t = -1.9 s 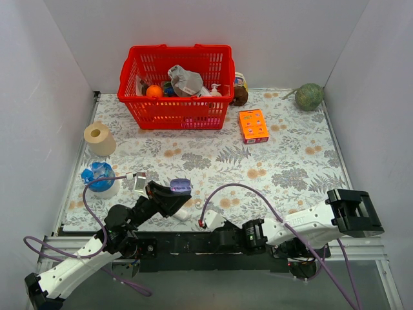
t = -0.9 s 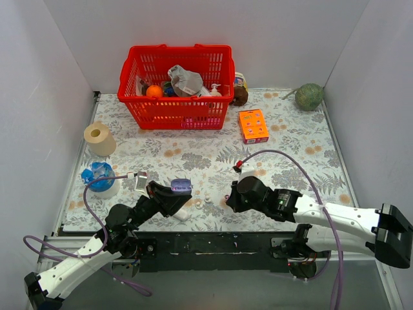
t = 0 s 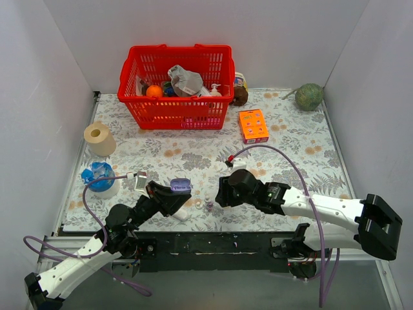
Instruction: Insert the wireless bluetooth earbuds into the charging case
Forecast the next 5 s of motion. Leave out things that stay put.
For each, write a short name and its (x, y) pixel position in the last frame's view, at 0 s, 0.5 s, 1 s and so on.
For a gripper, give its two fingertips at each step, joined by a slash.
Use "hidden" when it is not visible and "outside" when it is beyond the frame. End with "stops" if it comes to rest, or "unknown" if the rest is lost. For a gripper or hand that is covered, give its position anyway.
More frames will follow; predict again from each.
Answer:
purple charging case: (181, 186) (181, 186) (180, 186) (179, 186) (179, 186) (179, 186) (173, 182) (163, 176) stops
purple earbud: (210, 206) (210, 206) (210, 206) (210, 206) (207, 211) (198, 235) (193, 247) (193, 247) (193, 247) (193, 247) hidden
robot's left gripper: (188, 190)/(190, 193) (187, 190)/(190, 193) (186, 190)/(189, 193) (187, 190)/(189, 193) (187, 190)/(189, 193) (187, 190)/(189, 193) (184, 187)/(186, 189) (170, 179)/(174, 180) stops
robot's right gripper: (216, 199)/(225, 196) (215, 206)/(224, 198) (207, 204)/(215, 197) (209, 204)/(213, 200) (209, 203)/(209, 203) (212, 204)/(214, 203) (200, 233)/(206, 227) (189, 240)/(197, 235) (195, 248)/(204, 243) (192, 246)/(197, 243) (199, 241)/(199, 241)

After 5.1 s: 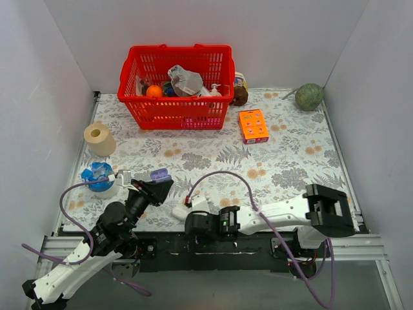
purple charging case: (160, 176) (181, 166) (199, 174) (205, 178) (206, 176) (207, 175) (206, 173) (205, 173) (203, 174) (200, 184) (202, 199)
purple earbud: hidden (205, 172) (215, 160) (214, 165) (212, 170) (211, 173) hidden hidden (207, 171) (205, 182) (207, 199)
robot's left gripper: (167, 179)/(171, 179) (189, 168)/(192, 171) (207, 180)/(211, 181) (211, 183)/(214, 185) (213, 180)/(216, 182) (214, 180)/(216, 182) (214, 179)/(216, 181) (213, 178)/(215, 180) (211, 179)/(212, 181) (204, 194)/(202, 198) (207, 208)/(206, 211)
robot's right gripper: (201, 238)/(201, 238) (209, 171)/(209, 171) (221, 152)/(221, 152) (218, 165)/(218, 165) (215, 173)/(215, 173) (214, 173)/(214, 173) (211, 171)/(214, 171) (209, 172)/(217, 170) (212, 166)/(222, 165) (217, 173)/(226, 164) (211, 184)/(220, 172)

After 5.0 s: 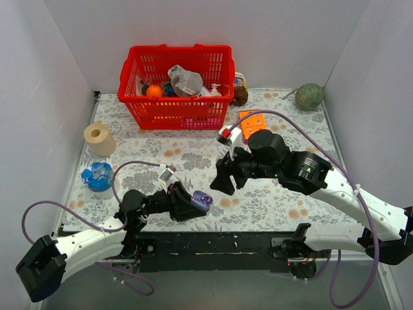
purple charging case: (202, 200) (202, 203) (201, 204) (201, 203) (202, 204) (201, 204) (199, 198) (195, 192) (192, 192) (189, 191) (187, 192)
purple earbud: (207, 200) (207, 203) (207, 204) (206, 203) (207, 204) (207, 204) (205, 198) (206, 189) (199, 189) (195, 188) (194, 191)
robot's left gripper: (207, 208)/(206, 212) (206, 212)/(206, 215) (206, 212)/(206, 215) (206, 211)/(206, 215) (206, 212)/(206, 216) (206, 212)/(206, 215) (205, 205)/(205, 209) (202, 198)/(202, 203) (201, 197)/(200, 202) (198, 195)/(198, 202) (197, 196)/(196, 202)
robot's right gripper: (210, 185)/(219, 173) (207, 194)/(213, 185) (205, 200)/(209, 193) (204, 201)/(207, 196) (206, 199)/(206, 199) (206, 199)/(206, 199) (205, 195)/(205, 195) (207, 184)/(207, 184) (200, 188)/(200, 188) (198, 186)/(198, 186) (196, 190)/(196, 190)

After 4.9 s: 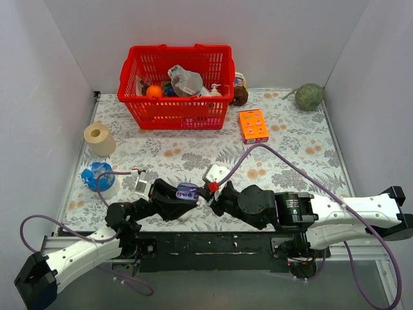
purple charging case: (187, 192) (187, 195) (188, 196) (188, 195) (187, 194) (186, 193) (184, 188) (184, 184) (182, 184) (181, 185) (184, 188)
purple earbud: (194, 190) (192, 197) (192, 198) (192, 198) (191, 196) (190, 195) (188, 191) (187, 187) (186, 188) (185, 188) (188, 191)
robot's left gripper: (197, 196)/(196, 202) (196, 198)/(196, 205) (197, 199)/(196, 206) (196, 198)/(196, 205) (196, 197)/(195, 204) (194, 196)/(193, 203) (194, 193)/(195, 200) (193, 186)/(194, 193) (192, 186)/(193, 193) (192, 186)/(193, 193) (193, 189)/(193, 196)
robot's right gripper: (196, 189)/(196, 189) (194, 194)/(194, 194) (195, 195)/(195, 195) (197, 196)/(197, 196) (199, 196)/(199, 196) (198, 198)/(201, 191) (186, 189)/(205, 167) (186, 176)/(208, 164) (184, 180)/(204, 169) (183, 183)/(204, 170) (207, 151)/(211, 149)

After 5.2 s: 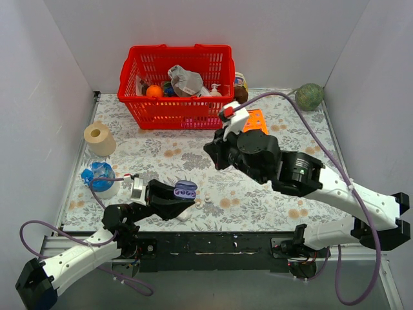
purple charging case: (185, 190) (187, 192) (188, 190) (209, 172) (206, 166) stops
robot's left gripper: (194, 192)/(194, 200) (196, 194)/(196, 201) (196, 189)/(197, 196) (213, 177)/(217, 177) (209, 173)/(213, 171) (203, 174)/(212, 170) (180, 164)/(194, 156) (175, 193)/(188, 183) (167, 217)/(188, 208) (169, 210)/(193, 209) (169, 212)/(193, 215)
robot's right gripper: (204, 147)/(204, 147) (186, 178)/(186, 178) (194, 179)/(194, 179) (228, 185)/(228, 185) (229, 186)/(229, 186) (229, 186)/(230, 185) (229, 187)/(232, 186) (225, 191)/(228, 190) (226, 196)/(229, 195) (231, 200)/(234, 198) (231, 200)/(234, 199)

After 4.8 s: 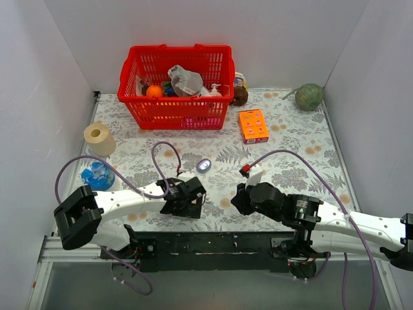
white charging case: hidden hidden hidden hidden (199, 193) (204, 194) (207, 193) (206, 190) stops
robot's left gripper: (170, 212)/(194, 215) (170, 214)/(193, 216) (169, 216)/(192, 214) (171, 215)/(188, 213) (192, 198)/(206, 200) (206, 187)/(215, 203) (204, 181)/(214, 199) (204, 181)/(213, 198) (201, 180)/(211, 197) stops
robot's right gripper: (231, 200)/(234, 199) (230, 202)/(233, 200) (230, 202)/(233, 200) (230, 202)/(233, 200) (218, 184)/(231, 177) (205, 181)/(220, 170) (202, 186)/(216, 175) (203, 189)/(217, 178) (210, 182)/(224, 173) (204, 181)/(215, 172) (207, 180)/(212, 176)

